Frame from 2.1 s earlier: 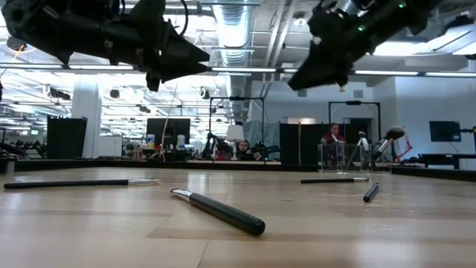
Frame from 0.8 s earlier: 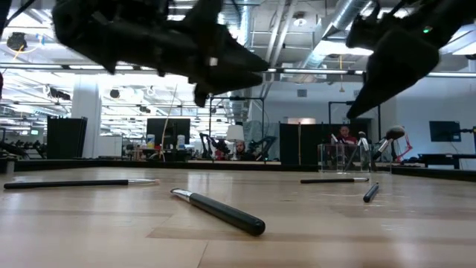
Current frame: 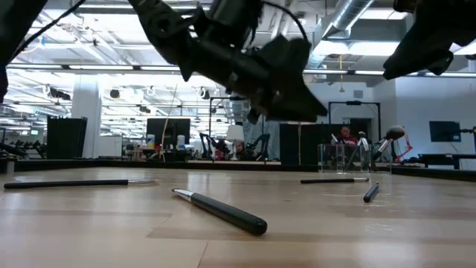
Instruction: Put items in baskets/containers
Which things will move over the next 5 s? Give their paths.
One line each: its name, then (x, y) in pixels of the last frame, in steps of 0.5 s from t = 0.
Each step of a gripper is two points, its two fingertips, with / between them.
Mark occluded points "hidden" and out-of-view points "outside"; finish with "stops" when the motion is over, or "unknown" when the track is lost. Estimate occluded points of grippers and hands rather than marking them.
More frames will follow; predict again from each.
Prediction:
thin black makeup brush: (335, 180) (335, 180) (335, 180) (334, 180) (333, 180) (332, 180) (329, 180) (306, 166) (272, 96) (267, 55) (269, 19)
robot's left gripper: (317, 118)/(326, 113) (314, 129)/(323, 128) (325, 140)/(333, 140) (339, 152)/(347, 153) (336, 170)/(343, 172) (323, 181)/(329, 183) (323, 191)/(324, 191) (297, 171)/(297, 171) (275, 93)/(275, 93) (273, 35)/(272, 35) (274, 10)/(274, 9)
robot's right gripper: (385, 71)/(384, 79) (372, 74)/(372, 81) (366, 50)/(365, 58) (374, 36)/(372, 46) (374, 41)/(372, 50) (374, 43)/(371, 53) (375, 45)/(372, 54) (389, 37)/(384, 45) (361, 72)/(361, 76) (340, 7)/(336, 20) (317, 4)/(313, 24)

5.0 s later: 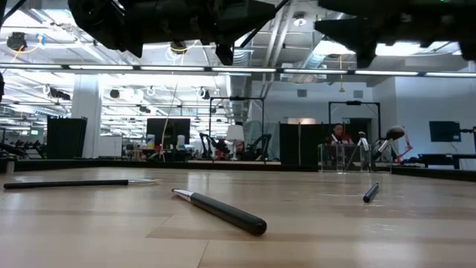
thin black makeup brush: (269, 19) (268, 18) (269, 22) (269, 22) (273, 31) (297, 56) (336, 79) (355, 99) (353, 120) (354, 138) (355, 140)
robot's left gripper: (274, 10)/(274, 9) (274, 8)/(274, 8) (273, 14)/(273, 13) (273, 14)/(273, 14) (273, 22)/(273, 19) (264, 33)/(264, 20) (242, 62)/(241, 53) (245, 50)/(246, 41) (244, 57)/(244, 49) stops
robot's right gripper: (317, 4)/(313, 24) outside/(283, 14) outside/(285, 7) outside outside (295, 32)/(296, 32) (338, 71)/(339, 71) (354, 95)/(355, 95) (348, 112)/(349, 113) (346, 131)/(348, 131) (345, 129)/(352, 129)

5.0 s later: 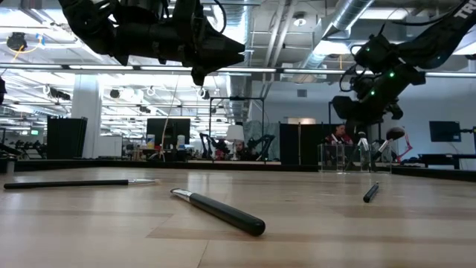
thin black makeup brush: (355, 140) (361, 150) (360, 151) (360, 151) (360, 151) (357, 152) stops
robot's left gripper: (244, 57)/(244, 49) (244, 57)/(244, 49) (244, 57)/(244, 49) (244, 57)/(244, 49) (244, 57)/(244, 49) (244, 55)/(244, 47) (244, 55)/(244, 47) (244, 57)/(244, 49) (243, 62)/(243, 54) (237, 61)/(236, 53) (234, 59)/(234, 49)
robot's right gripper: (345, 129)/(352, 129) (342, 103)/(354, 105) (358, 122)/(366, 123) (368, 130)/(368, 130) (364, 136)/(364, 136) (372, 142)/(372, 142) (372, 133)/(372, 133) (350, 122)/(350, 122) (337, 110)/(337, 110) (333, 96)/(333, 96) (322, 80)/(322, 80)

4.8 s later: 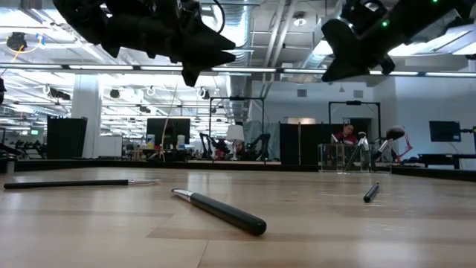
robot's left gripper: (235, 57)/(234, 47) (232, 70)/(233, 62) (228, 78)/(229, 70) (228, 78)/(229, 70) (228, 77)/(229, 69) (228, 77)/(229, 69) (230, 73)/(230, 65) (228, 74)/(228, 65) (228, 72)/(227, 62) (226, 67)/(224, 57) (226, 69)/(224, 58)
robot's right gripper: (323, 81)/(323, 81) (310, 71)/(310, 71) (304, 78)/(304, 78) (302, 75)/(302, 75) (303, 73)/(303, 73) (308, 80)/(308, 80) (310, 75)/(310, 75) (307, 76)/(307, 76) (303, 77)/(303, 77) (297, 70)/(297, 70) (292, 63)/(292, 63)

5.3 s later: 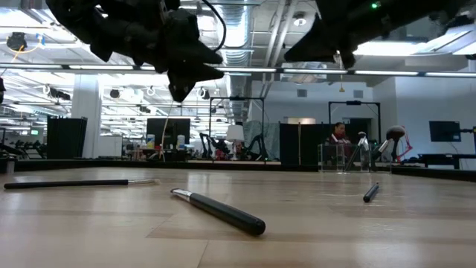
black makeup brush with pale tip: (82, 183) (82, 183) (82, 183) (82, 183) (82, 183) (87, 182) (116, 162) (206, 83) (242, 45) (235, 26) (234, 32)
robot's left gripper: (222, 74)/(221, 63) (205, 93)/(204, 84) (161, 138)/(160, 131) (128, 172)/(126, 170) (129, 186)/(128, 187) (126, 189)/(126, 189) (146, 163)/(146, 163) (230, 71)/(230, 70) (254, 22)/(254, 21) (240, 3)/(240, 2) (238, 9)/(238, 8)
robot's right gripper: (284, 59)/(284, 59) (276, 62)/(276, 62) (276, 61)/(276, 61) (276, 55)/(276, 55) (277, 58)/(277, 58) (277, 58)/(277, 58) (280, 65)/(280, 65) (290, 86)/(290, 86) (296, 73)/(296, 73) (259, 16)/(259, 16) (242, 24)/(244, 31)

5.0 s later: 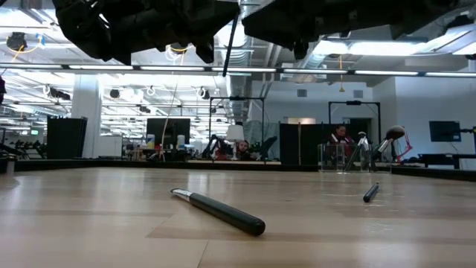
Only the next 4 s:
black makeup brush with pale tip: (234, 32) (234, 32) (234, 32) (234, 35) (249, 50) (286, 80) (327, 110) (352, 117) (357, 136)
robot's left gripper: (238, 9)/(238, 8) (238, 9)/(238, 8) (238, 8)/(238, 7) (239, 12)/(238, 11) (243, 28)/(240, 18) (233, 32)/(230, 17) (232, 35)/(230, 22) stops
robot's right gripper: (242, 24)/(244, 31) (237, 19)/(240, 30) (230, 21)/(232, 31) (231, 26)/(231, 27) (235, 40)/(235, 40) (274, 71)/(274, 71) (323, 106)/(324, 106) (351, 112)/(352, 112) (349, 131)/(350, 131)

